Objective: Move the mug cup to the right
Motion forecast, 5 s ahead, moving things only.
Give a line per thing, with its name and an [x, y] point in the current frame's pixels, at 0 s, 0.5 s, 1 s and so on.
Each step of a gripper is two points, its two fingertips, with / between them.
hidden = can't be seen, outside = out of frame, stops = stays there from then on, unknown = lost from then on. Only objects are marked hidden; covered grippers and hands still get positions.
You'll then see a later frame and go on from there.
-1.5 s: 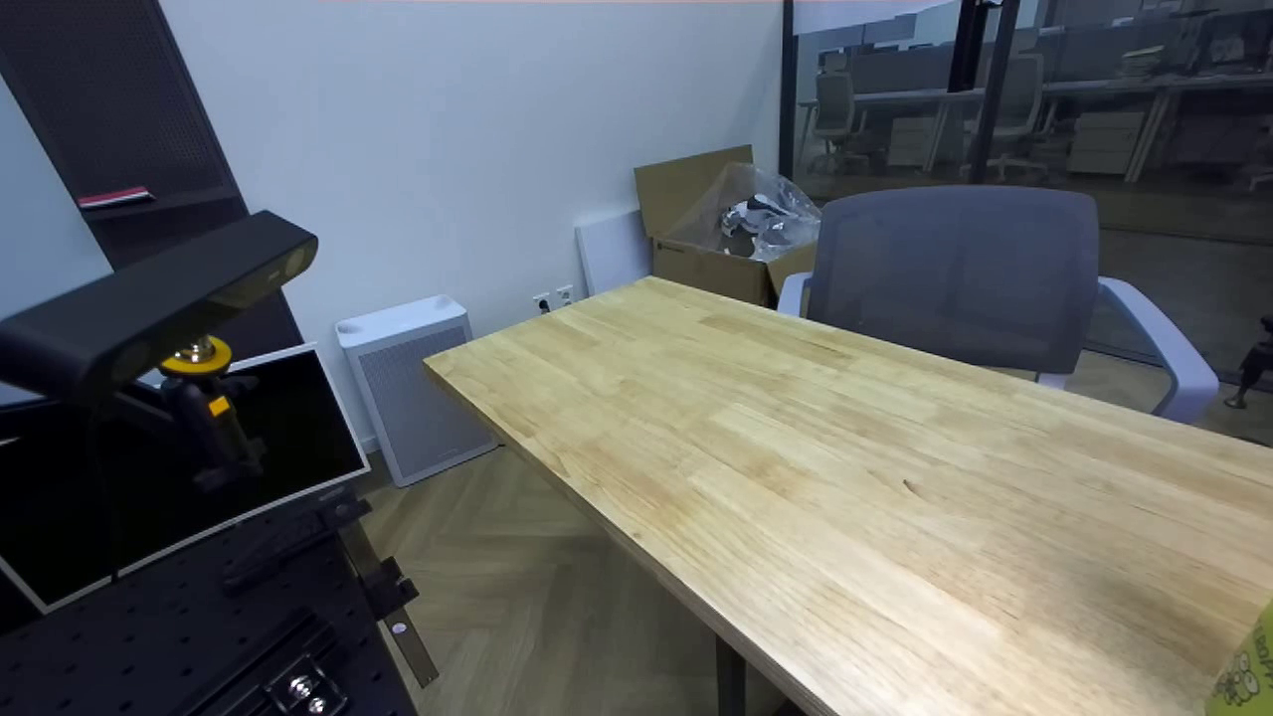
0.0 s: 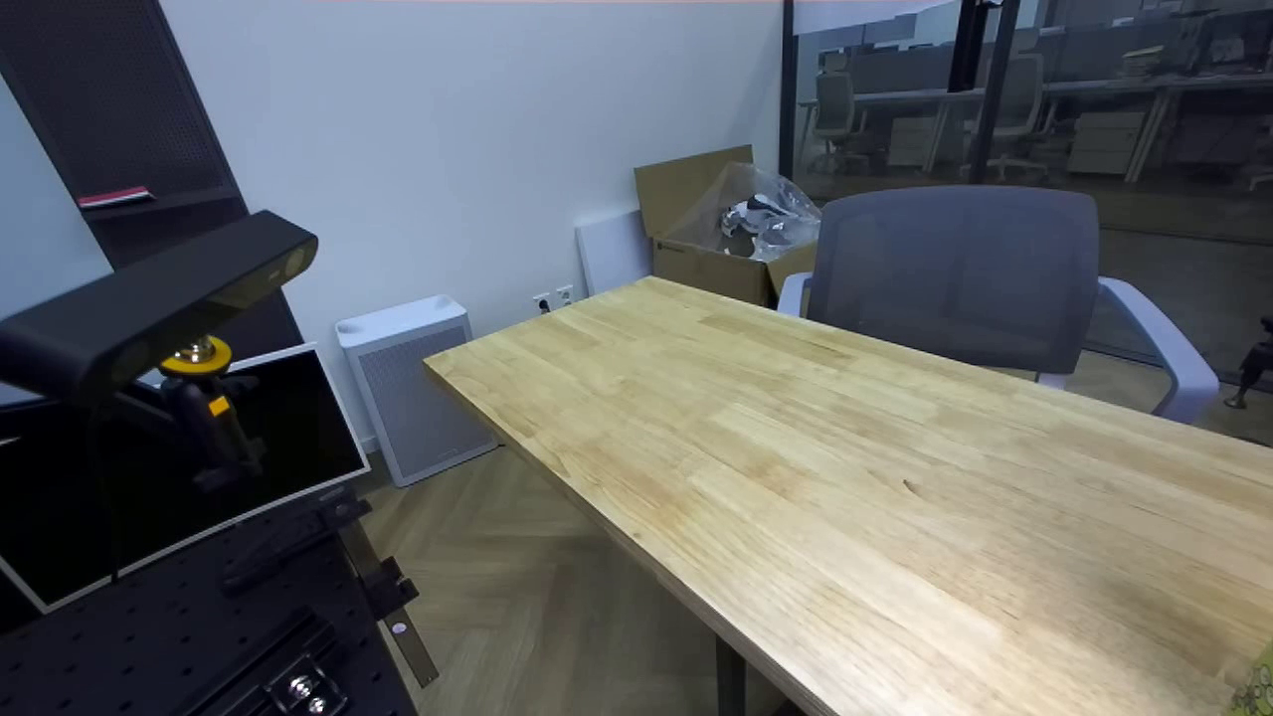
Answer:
lime green mug: [1265, 694] [1265, 694] [1265, 694] [1265, 694] hidden hidden hidden hidden hidden [1207, 537] [1079, 506]

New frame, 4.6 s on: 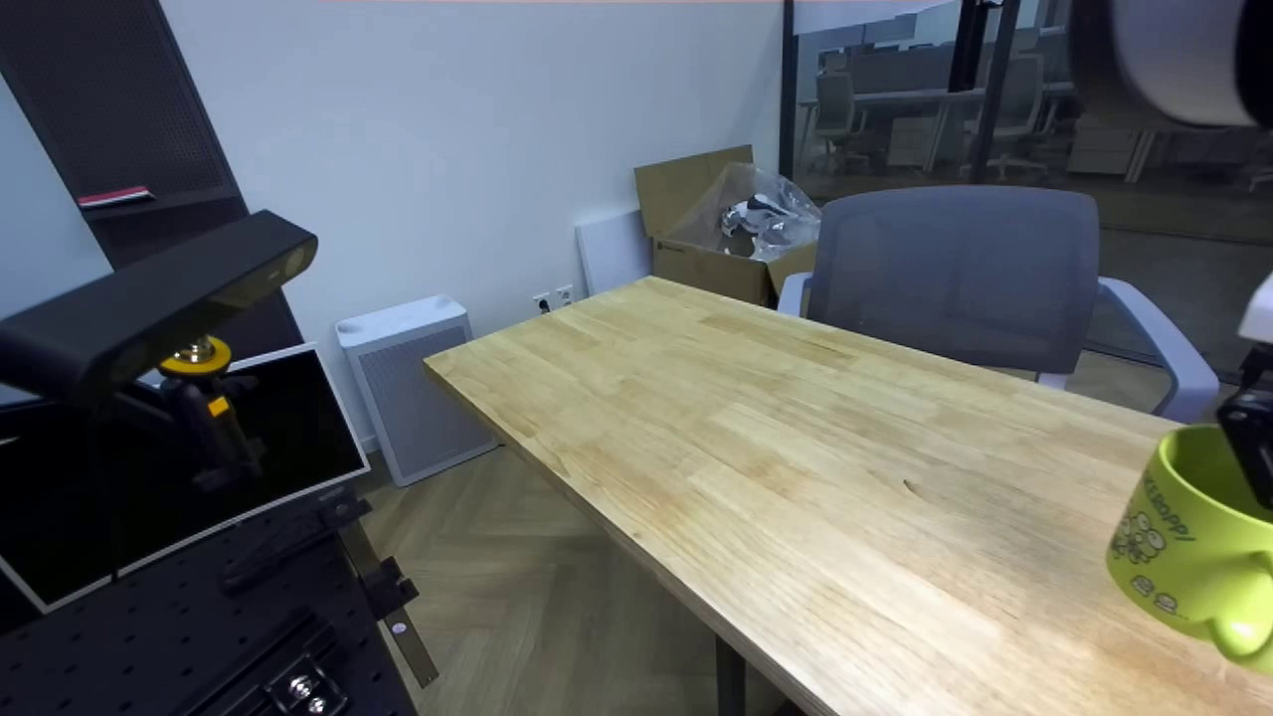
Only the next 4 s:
lime green mug: [1207, 537] [1047, 498] [940, 501] [909, 525] [910, 540] [915, 550] [920, 560] [930, 570] [949, 579]
black Robotiq gripper: outside [1082, 523]/[1112, 537] [980, 525]/[1005, 537] [947, 550]/[971, 562] [950, 560]/[987, 578] [956, 557]/[1050, 592] [961, 555]/[1114, 605] [986, 533]/[1188, 594] [1040, 479]/[1271, 541]

